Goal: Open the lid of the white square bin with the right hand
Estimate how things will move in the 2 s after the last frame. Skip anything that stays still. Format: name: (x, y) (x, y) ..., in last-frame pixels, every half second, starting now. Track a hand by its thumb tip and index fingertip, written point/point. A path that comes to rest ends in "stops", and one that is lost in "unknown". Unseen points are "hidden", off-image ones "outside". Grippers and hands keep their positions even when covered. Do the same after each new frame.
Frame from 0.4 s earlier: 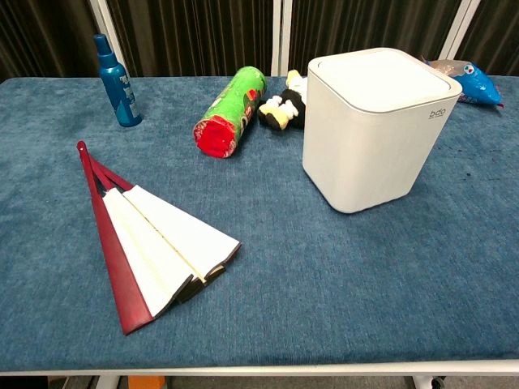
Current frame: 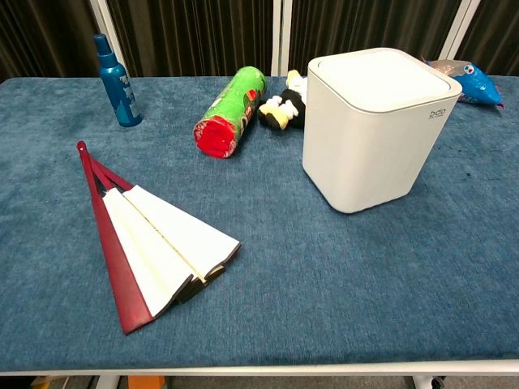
white square bin with lid: (375, 126) (375, 126) (375, 126) (369, 127) (372, 113)
five-fingered robot hand: outside outside (437, 114)/(398, 76) (410, 124)/(379, 92) outside

